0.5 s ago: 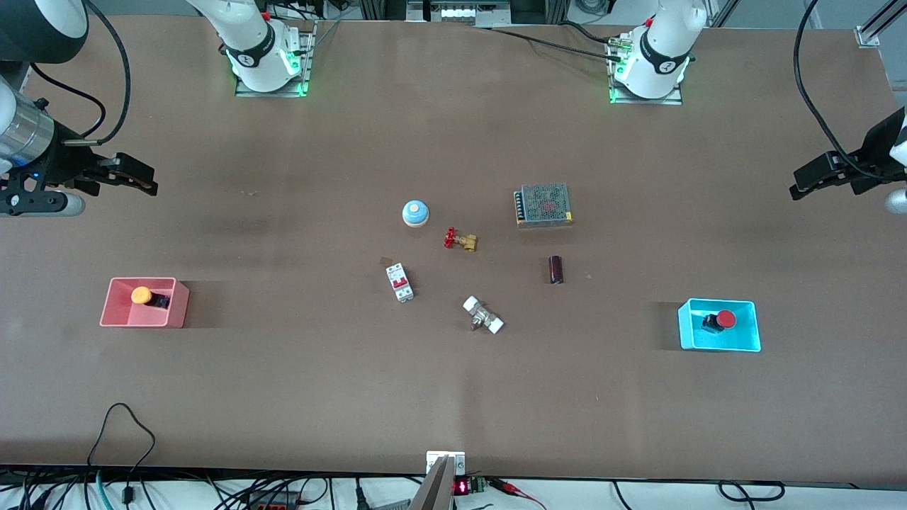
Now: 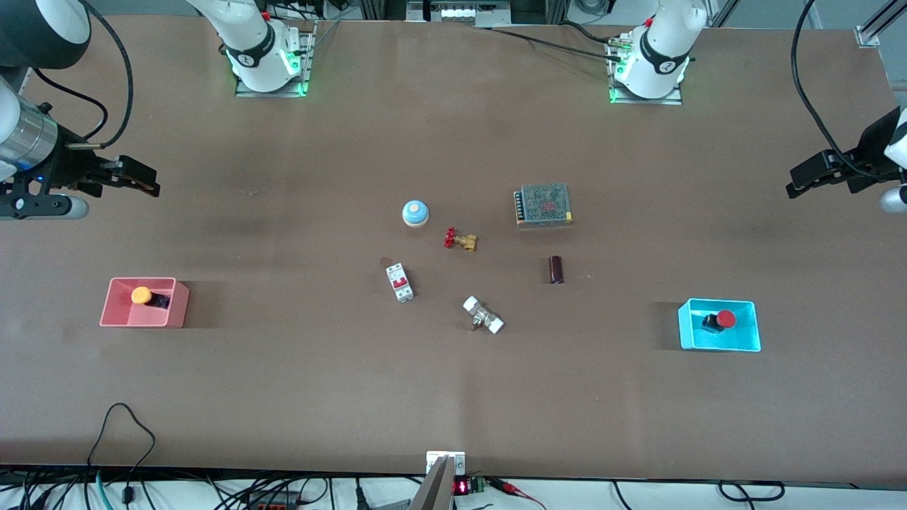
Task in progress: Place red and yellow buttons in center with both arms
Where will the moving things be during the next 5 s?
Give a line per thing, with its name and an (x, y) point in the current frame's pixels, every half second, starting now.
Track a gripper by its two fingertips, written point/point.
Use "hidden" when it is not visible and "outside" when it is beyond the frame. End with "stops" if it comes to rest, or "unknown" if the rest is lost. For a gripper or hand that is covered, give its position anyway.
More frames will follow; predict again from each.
red push button: (720, 322) (720, 322) (720, 322) (720, 322) (720, 322) (720, 322) (720, 322) (720, 322) (720, 322) (735, 323) (707, 299)
robot's left gripper: (789, 193)/(846, 189) (752, 235)/(803, 231) (724, 306)/(769, 302) (707, 326)/(749, 326) (710, 329)/(751, 330) (709, 328)/(748, 327) (698, 324)/(736, 324) (694, 320)/(727, 320) (699, 319)/(716, 319) (718, 328)/(737, 329) (710, 295)/(730, 298)
robot's right gripper: (102, 192)/(154, 192) (112, 208)/(163, 209) (107, 261)/(155, 260) (116, 290)/(161, 288) (114, 300)/(159, 296) (110, 311)/(154, 305) (116, 309)/(158, 304) (118, 302)/(159, 297) (120, 301)/(160, 297) (129, 302)/(157, 298) (134, 302)/(154, 299)

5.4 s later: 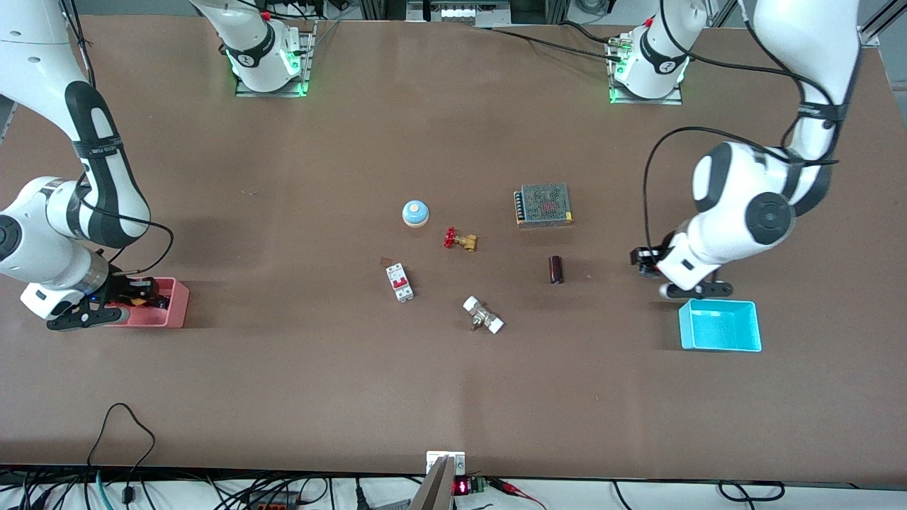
yellow push button: (149, 297) (177, 285) (205, 272) (234, 264) (262, 273) (272, 280) (280, 287) stops
red push button: (652, 262) (637, 260) (622, 258) (611, 257) stops
robot's left gripper: (639, 263)/(658, 263) (613, 257)/(630, 255) (601, 257)/(617, 255) (600, 258)/(615, 255) (595, 263)/(628, 256) (640, 267)/(681, 259) (768, 276)/(813, 264) (796, 247)/(850, 238) (793, 244)/(847, 235) (789, 244)/(843, 235) (792, 234)/(848, 226)
robot's right gripper: (134, 302)/(152, 300) (107, 289)/(127, 285) (136, 257)/(157, 253) (225, 270)/(244, 269) (249, 279)/(268, 279) (256, 286)/(274, 285) (266, 291)/(283, 290) (263, 292)/(286, 290) (252, 295)/(292, 292) (205, 263)/(252, 261) (97, 192)/(152, 195)

